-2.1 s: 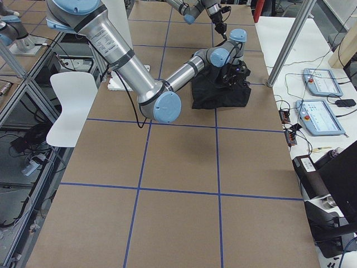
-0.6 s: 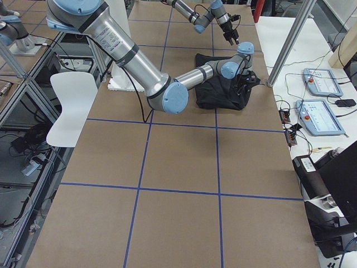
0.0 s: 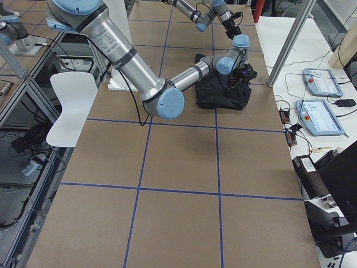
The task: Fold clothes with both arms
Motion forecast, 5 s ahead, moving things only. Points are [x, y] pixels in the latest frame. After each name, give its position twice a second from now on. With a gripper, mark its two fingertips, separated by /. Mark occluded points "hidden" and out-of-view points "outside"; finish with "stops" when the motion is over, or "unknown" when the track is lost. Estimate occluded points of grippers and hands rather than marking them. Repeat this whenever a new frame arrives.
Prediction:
black garment: [221, 82] [221, 82] [221, 82] [221, 82] [220, 82] [210, 85] [200, 88] [191, 90] [187, 90] stops
robot's left gripper: [235, 43]/[240, 41] [236, 42]/[240, 40] [236, 41]/[241, 40] [236, 41]/[241, 39] [236, 40]/[241, 38] [236, 40]/[241, 38] [236, 39]/[241, 38] [235, 39]/[239, 37] [226, 40]/[230, 38] [206, 48]/[210, 47] [198, 56]/[202, 57]
robot's right gripper: [234, 85]/[221, 91] [208, 90]/[195, 95] [202, 95]/[190, 101] [201, 99]/[190, 104] [201, 101]/[194, 105] [200, 100]/[200, 100] [179, 89]/[178, 89] [150, 78]/[150, 78] [165, 76]/[155, 80] [211, 73]/[200, 81] [229, 76]/[219, 85]

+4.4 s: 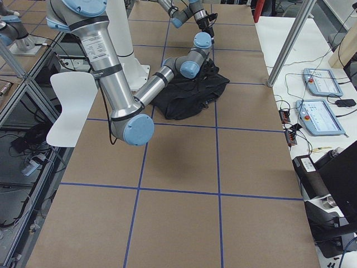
black garment: [187, 90] [187, 90] [187, 90] [187, 90] [187, 90] [187, 90] [188, 87] [195, 85] [203, 84] [210, 82] [211, 82]
robot's left gripper: [209, 46]/[213, 44] [199, 56]/[202, 56] [197, 60]/[199, 61] [196, 60]/[199, 61] [196, 61]/[198, 61] [198, 61]/[198, 61] [214, 54]/[214, 54] [241, 58]/[241, 58] [250, 59]/[250, 59] [244, 47]/[248, 49] [230, 36]/[232, 38]
robot's right gripper: [205, 73]/[194, 81] [228, 75]/[218, 84] [230, 78]/[220, 87] [230, 81]/[220, 90] [230, 84]/[219, 92] [229, 88]/[218, 96] [229, 88]/[218, 96] [229, 89]/[218, 96] [229, 87]/[218, 95] [219, 72]/[210, 81] [200, 68]/[193, 76]

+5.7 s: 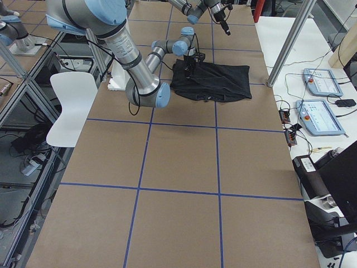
robot's right gripper: [193, 75]/[189, 81] [193, 76]/[190, 80] [192, 78]/[189, 81] [191, 78]/[191, 78] [190, 85]/[189, 85] [188, 88]/[188, 89] [191, 80]/[185, 87] [189, 75]/[178, 81] [186, 80]/[176, 85] [185, 84]/[175, 88] [183, 85]/[173, 89]

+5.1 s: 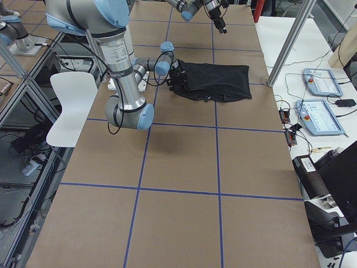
robot's left gripper: [221, 34]/[225, 34] [221, 34]/[225, 34] [221, 34]/[225, 33] [220, 33]/[224, 33] [220, 33]/[224, 33] [220, 33]/[224, 33] [216, 38]/[221, 37] [199, 46]/[205, 43] [180, 56]/[186, 53] [172, 61]/[178, 59] [169, 64]/[174, 62]
robot's right gripper: [183, 85]/[173, 88] [181, 86]/[171, 89] [180, 88]/[172, 90] [180, 87]/[174, 89] [178, 87]/[177, 88] [177, 86]/[176, 86] [175, 85]/[174, 85] stops

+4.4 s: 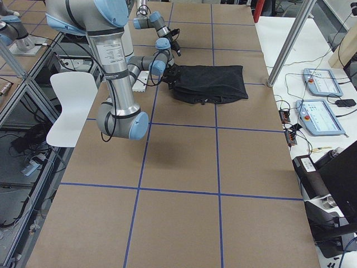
black garment: [208, 84] [208, 84] [208, 84] [208, 84] [206, 83] [206, 82] [207, 82] [207, 81] [211, 81] [215, 81] [216, 81]
robot's left gripper: [173, 60]/[179, 58] [170, 63]/[175, 62] [168, 65]/[173, 64] [170, 66]/[172, 65] [170, 62]/[170, 62] [167, 53]/[168, 53] [177, 48]/[177, 48] [202, 50]/[202, 50] [218, 52]/[219, 52] [231, 57]/[231, 57] [239, 54]/[246, 52]
robot's right gripper: [174, 85]/[173, 86] [174, 85]/[173, 86] [173, 85]/[173, 86] [173, 86]/[173, 86] [173, 85]/[172, 86] [168, 82]/[168, 82] [181, 76]/[180, 76] [202, 75]/[201, 76] [215, 80]/[215, 80] [227, 86]/[226, 86] [246, 84]/[236, 87]

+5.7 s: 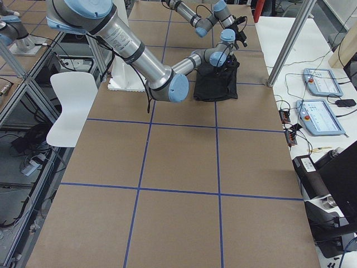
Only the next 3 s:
robot's left gripper: [238, 50]/[245, 48] [234, 38]/[241, 36] [234, 36]/[241, 33] stops
robot's right gripper: [231, 71]/[219, 75] [222, 71]/[212, 77] [224, 73]/[215, 79] [227, 69]/[218, 76] [218, 74]/[217, 75] [218, 78]/[218, 78] [229, 84]/[229, 84]

